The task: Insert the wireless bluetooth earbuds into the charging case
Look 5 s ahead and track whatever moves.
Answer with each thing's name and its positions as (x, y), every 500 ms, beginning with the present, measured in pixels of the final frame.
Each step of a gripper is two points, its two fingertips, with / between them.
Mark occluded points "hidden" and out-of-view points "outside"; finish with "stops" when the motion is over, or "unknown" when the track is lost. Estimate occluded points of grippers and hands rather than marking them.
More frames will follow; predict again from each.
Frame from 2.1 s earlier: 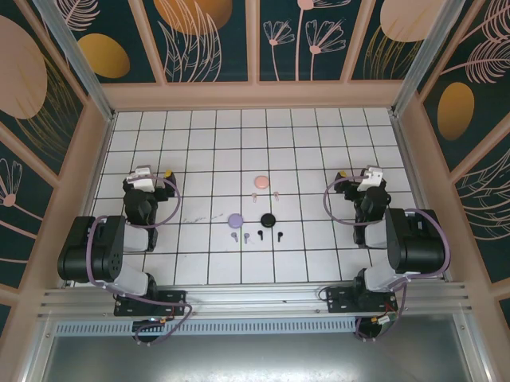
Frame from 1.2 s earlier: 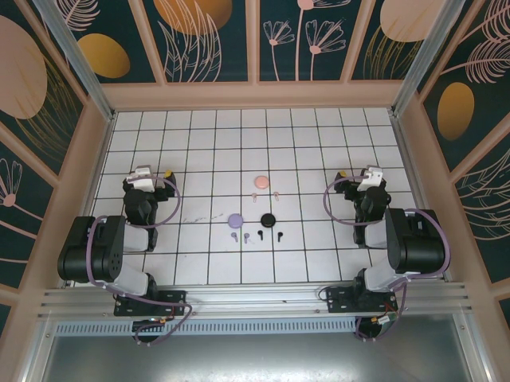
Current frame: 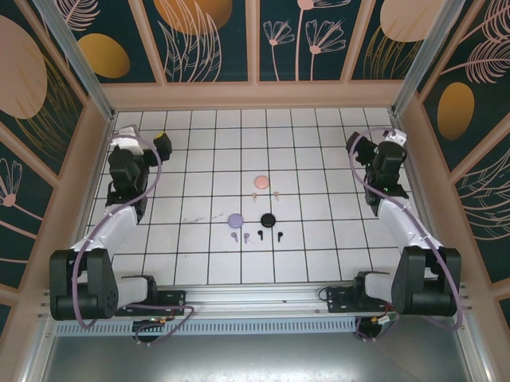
black round charging case: (268, 220) (268, 220) (268, 220) (268, 220) (268, 220) (268, 220) (270, 200) (272, 172) (271, 156) (266, 158) (264, 158)
robot's left gripper: (133, 140)/(161, 134) (170, 155)/(190, 144) (185, 163)/(204, 151) (183, 165)/(203, 153) (183, 164)/(203, 153) (183, 165)/(203, 153) (185, 164)/(201, 149) (214, 168)/(229, 159) (246, 175)/(257, 172) (254, 166)/(264, 165) (257, 160)/(265, 159)
robot's right gripper: (358, 136)/(382, 148) (288, 177)/(309, 178) (263, 210)/(283, 204) (259, 218)/(278, 210) (260, 220)/(277, 214) (260, 221)/(275, 216) (261, 217)/(272, 214) (277, 160)/(287, 166) (268, 148)/(274, 158) (264, 150)/(270, 160) (261, 151)/(268, 161)

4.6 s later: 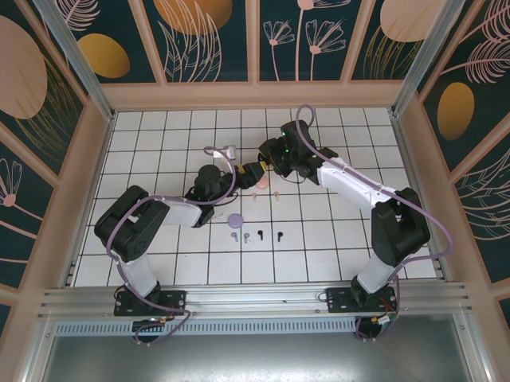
black round charging case: (265, 158) (264, 158) (264, 158) (265, 158) (269, 158) (270, 160) (271, 162) stops
robot's left gripper: (255, 165)/(265, 164) (257, 160)/(265, 159) (261, 158)/(264, 158) (261, 160)/(263, 160) (262, 157)/(264, 158) (267, 162)/(268, 162) (267, 162)/(268, 163) (269, 164)/(270, 164) stops
robot's right gripper: (262, 151)/(269, 160) (261, 151)/(268, 161) (261, 151)/(268, 160) (271, 129)/(283, 149) (289, 159)/(303, 164) (276, 164)/(288, 163) (277, 160)/(288, 161) (283, 162)/(295, 163) (277, 166)/(285, 166) (278, 167)/(283, 167) (279, 166)/(280, 166)

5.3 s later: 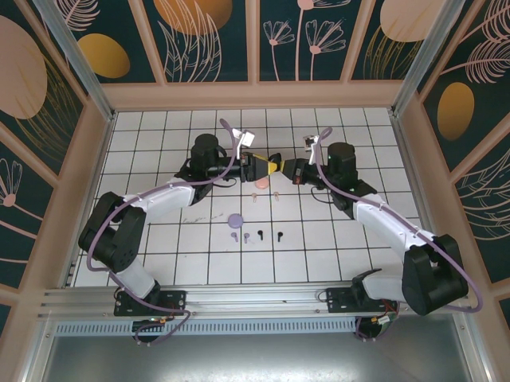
black round charging case: (275, 162) (279, 151) (273, 155) (266, 160) (266, 160) (266, 160) (265, 163) (253, 146) (220, 145) (206, 137) (207, 138)
robot's left gripper: (272, 163)/(275, 166) (256, 144)/(267, 152) (256, 156)/(264, 164) (258, 160)/(264, 167) (261, 159)/(265, 165) (263, 160)/(265, 164) (263, 164)/(265, 166) (250, 149)/(253, 151) (219, 149)/(223, 151) (206, 141)/(210, 142) (207, 143)/(211, 144)
robot's right gripper: (280, 165)/(280, 165) (286, 153)/(286, 153) (281, 153)/(281, 153) (274, 159)/(274, 159) (274, 158)/(274, 158) (273, 158)/(273, 158) (271, 158)/(277, 155) (276, 196)/(287, 192) (265, 219)/(276, 219) (258, 225)/(268, 225) (255, 229)/(265, 228)

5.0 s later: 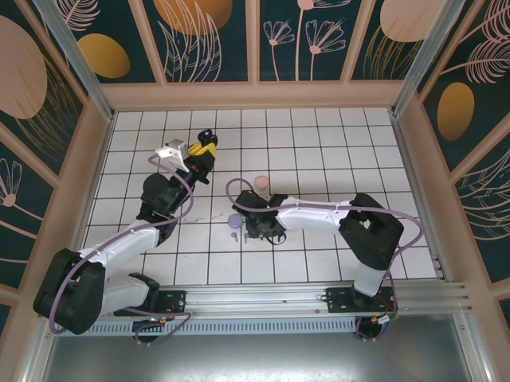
black round charging case: (207, 138) (209, 139) (210, 140) (212, 141) (220, 143) (236, 148) (251, 151) stops
robot's left gripper: (207, 143)/(211, 144) (208, 144)/(213, 145) (210, 144)/(214, 146) (211, 145)/(215, 147) (218, 147)/(221, 149) (236, 153)/(239, 157) (249, 153)/(252, 158) stops
robot's right gripper: (256, 229)/(265, 229) (258, 232)/(266, 231) (257, 232)/(265, 231) (258, 231)/(263, 231) (260, 211)/(264, 211) (272, 143)/(276, 143) (262, 134)/(265, 133) (254, 142)/(258, 141) (252, 145)/(255, 144) stops

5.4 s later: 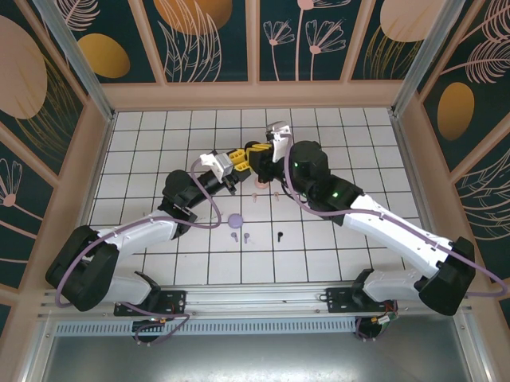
robot's right gripper: (249, 151)/(252, 150) (260, 147)/(279, 143) (287, 193)/(302, 197) (281, 229)/(293, 233) (277, 232)/(286, 235) (277, 234)/(285, 236) (278, 233)/(286, 235) (280, 233)/(284, 234) (278, 188)/(282, 189) (276, 142)/(281, 142) (265, 141)/(270, 140)

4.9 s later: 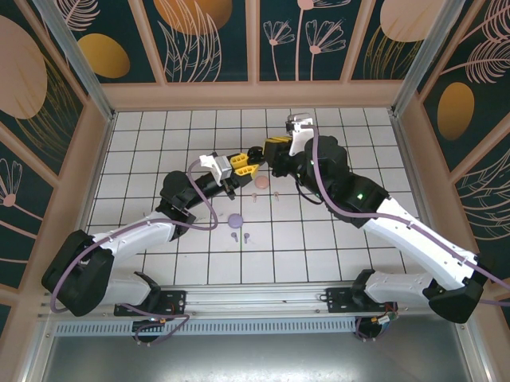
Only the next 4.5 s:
black round charging case: (256, 156) (255, 155) (255, 154) (255, 154) (254, 153) (255, 153) (258, 156) (261, 161) (262, 163) (242, 160)
robot's left gripper: (254, 159)/(257, 164) (254, 158)/(256, 163) (254, 158)/(257, 163) (254, 158)/(257, 163) (254, 158)/(257, 163) (253, 156)/(256, 161) (255, 158)/(258, 163) (258, 164)/(261, 169) (262, 168)/(264, 173) (240, 153)/(243, 155)
robot's right gripper: (267, 141)/(272, 140) (262, 146)/(267, 144) (259, 148)/(263, 147) (259, 148)/(263, 147) (258, 153)/(262, 151) (256, 150)/(272, 147) (276, 121)/(290, 121) (259, 139)/(261, 139) (267, 159)/(267, 159) (287, 165)/(292, 166)

